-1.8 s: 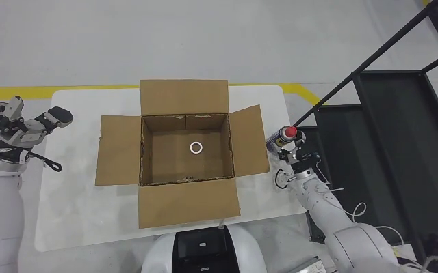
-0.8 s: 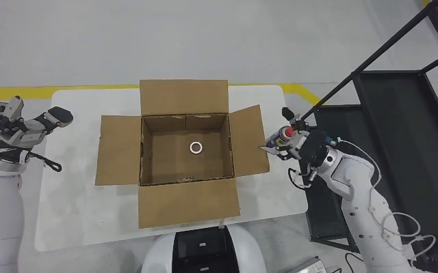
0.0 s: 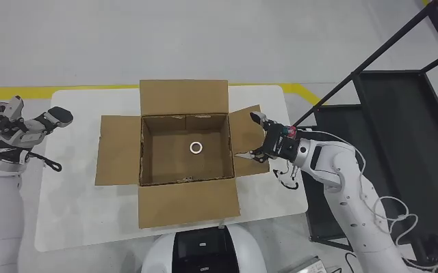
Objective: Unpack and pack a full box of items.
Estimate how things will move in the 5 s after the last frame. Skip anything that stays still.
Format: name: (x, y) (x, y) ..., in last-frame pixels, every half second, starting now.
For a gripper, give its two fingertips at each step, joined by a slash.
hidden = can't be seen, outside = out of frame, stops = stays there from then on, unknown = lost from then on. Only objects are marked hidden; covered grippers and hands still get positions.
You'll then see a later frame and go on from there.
robot's right gripper: (234, 157)/(251, 112) (199, 154)/(211, 113) (199, 153)/(211, 113) (199, 153)/(211, 113) (192, 154)/(198, 112) (183, 162)/(183, 128) (191, 152)/(192, 130) (193, 150)/(194, 133) (193, 153)/(194, 138) stops

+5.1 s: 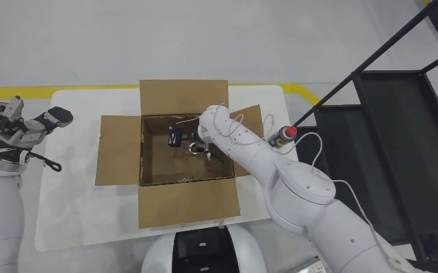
white tape roll: (196, 148) (197, 149) (196, 148) (188, 142) (179, 143) (175, 149) (175, 149) (181, 137) (213, 133) (246, 140) (266, 148)
robot's right gripper: (194, 151)/(196, 139) (195, 149)/(196, 144) (196, 144)/(196, 143) (186, 138)/(186, 137) (178, 138)/(178, 137) (173, 143)/(173, 143) (173, 143)/(173, 143) (173, 137)/(173, 136) (217, 123)/(217, 123) (236, 129)/(236, 128) (244, 129)/(244, 128)

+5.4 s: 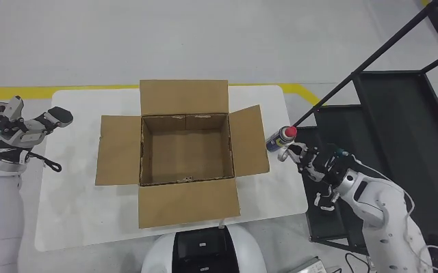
white tape roll: (283, 155) (278, 176) (274, 177) (272, 175) stops
robot's right gripper: (285, 147)/(286, 147) (279, 173)/(279, 173) (276, 173)/(277, 173) (274, 169)/(274, 169) (269, 181)/(289, 159) (282, 178)/(305, 148) (258, 163)/(281, 122) (212, 165)/(225, 124) (204, 165)/(219, 125) stops

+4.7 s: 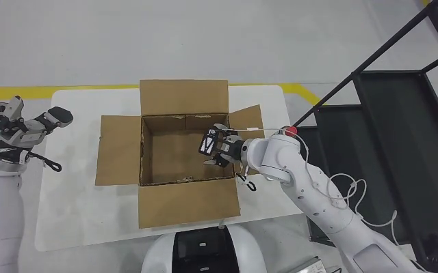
robot's right gripper: (204, 165)/(219, 125) (204, 165)/(219, 125) (202, 164)/(215, 124) (197, 170)/(203, 132) (193, 172)/(199, 136) stops

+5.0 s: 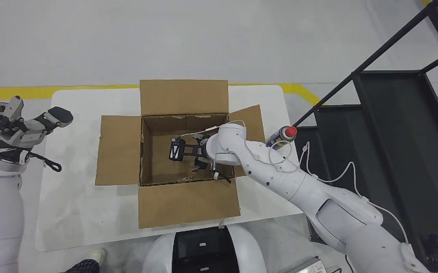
small metal part: (186, 181) (186, 181) (186, 181) (186, 183) (186, 179) (188, 167) (188, 167) (188, 167) (187, 164) (187, 154) (190, 153)
robot's right gripper: (193, 172)/(199, 136) (193, 172)/(199, 136) (190, 180)/(193, 143) (188, 186)/(191, 151) (190, 176)/(192, 153) (189, 160)/(189, 158) (183, 180)/(190, 147) (183, 176)/(189, 158) (183, 167)/(185, 161) (182, 155)/(184, 149) (193, 153)/(195, 148)

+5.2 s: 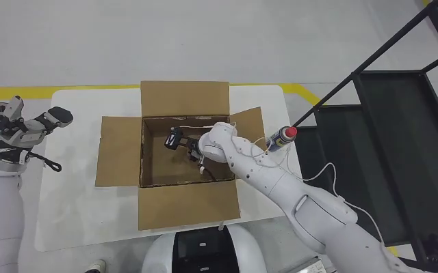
small metal part: (191, 154) (190, 155) (189, 156) (188, 155) (186, 151) (186, 151) (186, 151) (186, 151) (188, 147) (205, 148) (226, 153)
robot's right gripper: (188, 154)/(191, 148) (182, 169)/(196, 139) (186, 165)/(193, 148) (186, 152)/(187, 151) (186, 150)/(187, 149) (186, 150)/(187, 149) (186, 150)/(187, 149) (186, 150)/(187, 149) (179, 149)/(180, 147) (206, 153)/(207, 151) (225, 158)/(226, 156)

